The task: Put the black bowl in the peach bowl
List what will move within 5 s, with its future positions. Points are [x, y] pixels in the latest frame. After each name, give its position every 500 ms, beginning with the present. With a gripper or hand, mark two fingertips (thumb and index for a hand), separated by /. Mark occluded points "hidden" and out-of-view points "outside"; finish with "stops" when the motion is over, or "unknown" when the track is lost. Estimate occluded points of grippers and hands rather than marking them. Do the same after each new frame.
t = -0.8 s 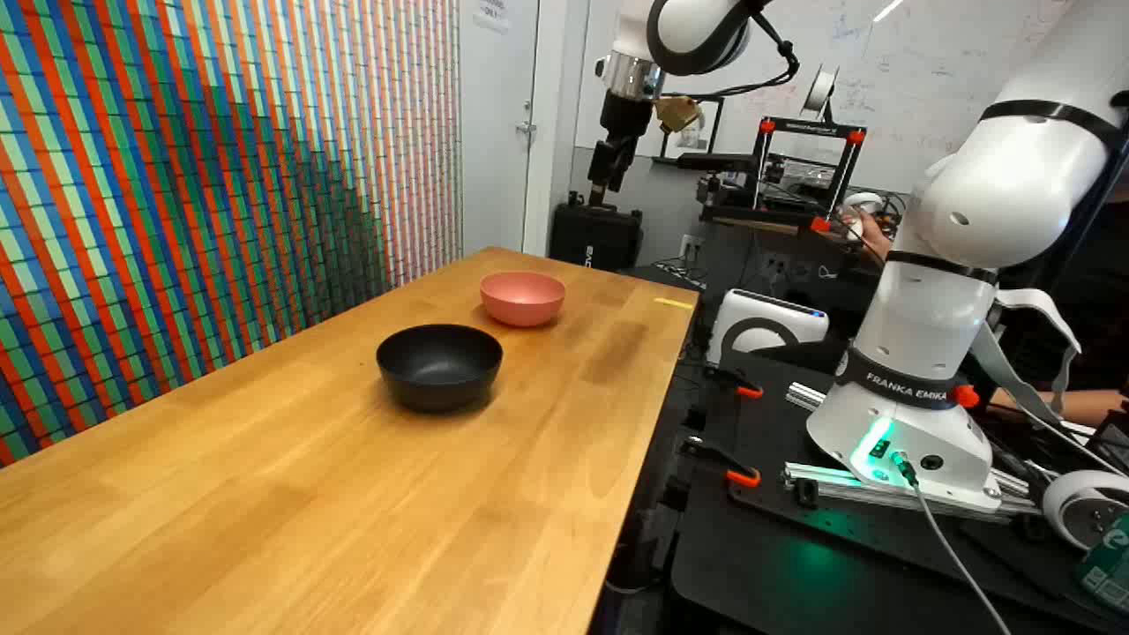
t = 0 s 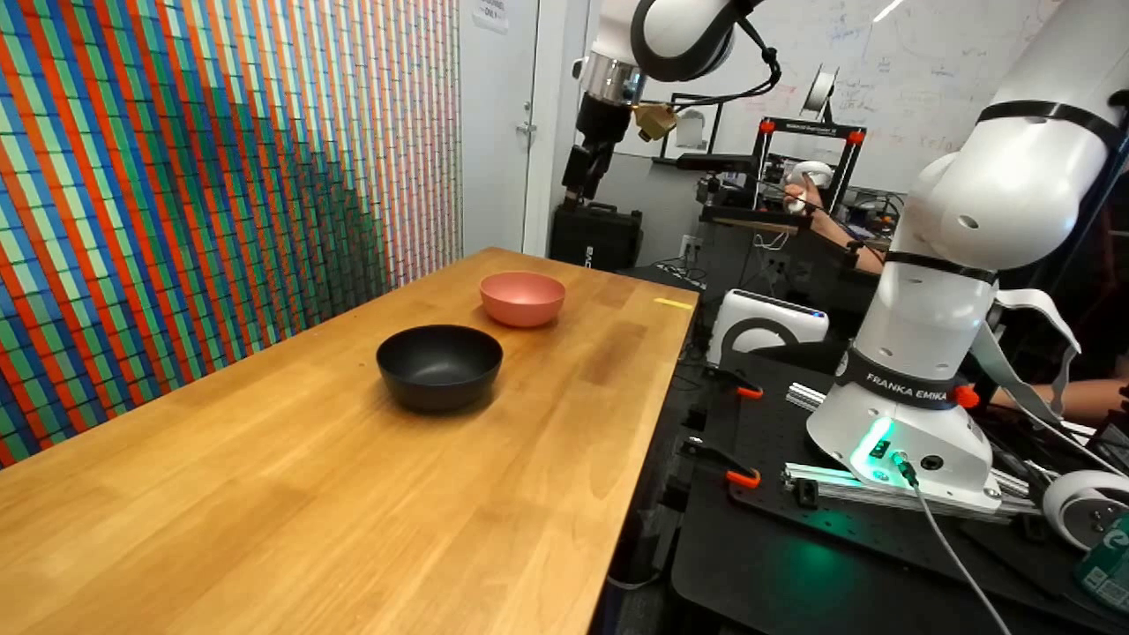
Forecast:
black bowl: [439, 367] [439, 367] [439, 367] [438, 367] [412, 368] [414, 352] [432, 321] [465, 279] [502, 250] [510, 263] [518, 276]
operator's hand: [804, 178]/[785, 187] [773, 193]/[754, 200] [742, 207]/[723, 213] [714, 219]/[694, 224] [728, 191]/[710, 202] [744, 184]/[728, 198] [761, 179]/[747, 191] [778, 178]/[764, 187] [788, 201]/[774, 208] stops
gripper: [585, 198]/[568, 212] [520, 242]/[501, 262] [503, 281]/[488, 314] [479, 343]/[458, 371] [448, 359]/[438, 369] [435, 347]/[434, 348] [462, 322]/[461, 323] [487, 264]/[487, 264] [529, 243]/[529, 244] [552, 253]/[551, 253] [550, 266]/[547, 269]

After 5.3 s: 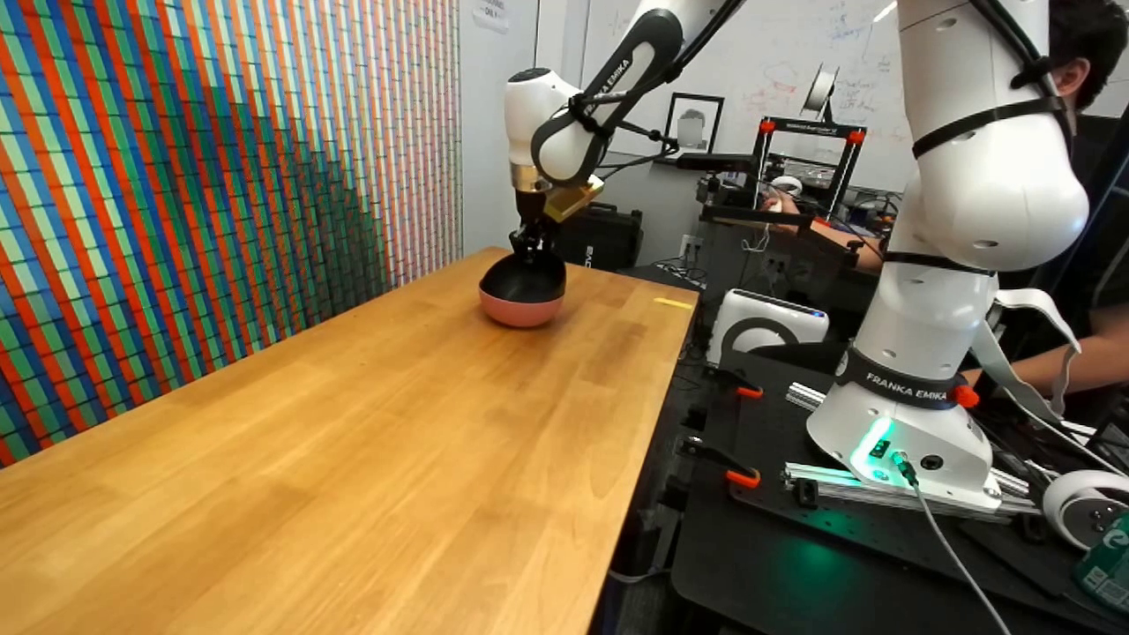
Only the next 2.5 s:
operator's hand: [780, 194]/[766, 203] [781, 153]/[767, 165] [785, 133]/[767, 142] [782, 129]/[762, 138] [785, 138]/[767, 148] [805, 194]/[787, 201]
gripper: [546, 259]/[533, 270] [527, 235]/[499, 252] [485, 203]/[457, 218] [474, 195]/[448, 209] stops

